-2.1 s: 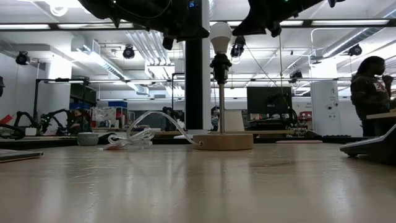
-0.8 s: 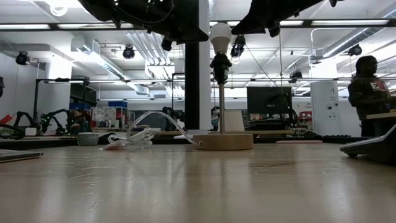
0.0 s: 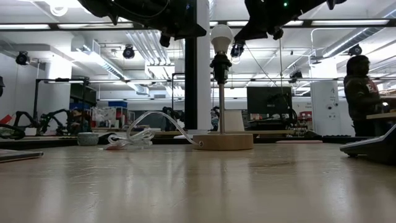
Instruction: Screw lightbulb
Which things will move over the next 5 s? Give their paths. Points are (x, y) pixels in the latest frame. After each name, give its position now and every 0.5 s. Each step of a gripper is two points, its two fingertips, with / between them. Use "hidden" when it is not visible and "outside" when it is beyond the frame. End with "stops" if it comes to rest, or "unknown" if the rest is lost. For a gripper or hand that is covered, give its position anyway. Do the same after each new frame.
robot's right gripper: (236, 38)/(236, 38) (232, 34)/(232, 34) (232, 35)/(232, 35) (231, 33)/(231, 33) (235, 30)/(235, 30) (237, 32)/(237, 32) (233, 31)/(233, 31) (230, 31)/(230, 31) (234, 39)/(234, 39) (231, 34)/(231, 34) (231, 35)/(231, 35)

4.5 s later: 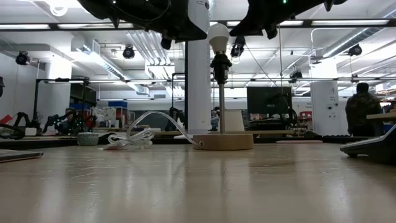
robot's right gripper: (231, 34)/(231, 34) (231, 34)/(231, 34) (236, 39)/(236, 39) (232, 38)/(232, 38) (231, 35)/(231, 35) (238, 38)/(238, 38) (241, 44)/(241, 44) (235, 29)/(235, 29) (236, 31)/(236, 31) (239, 28)/(239, 28) (236, 35)/(236, 35)

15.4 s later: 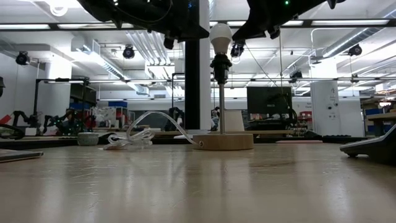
robot's left gripper: (210, 34)/(210, 34) (209, 36)/(209, 36) (205, 30)/(205, 30) (208, 32)/(208, 32) (210, 37)/(210, 37) (207, 32)/(207, 32) (208, 34)/(208, 34) (208, 36)/(208, 36) (209, 37)/(209, 37) (210, 38)/(210, 38) (205, 41)/(205, 41)

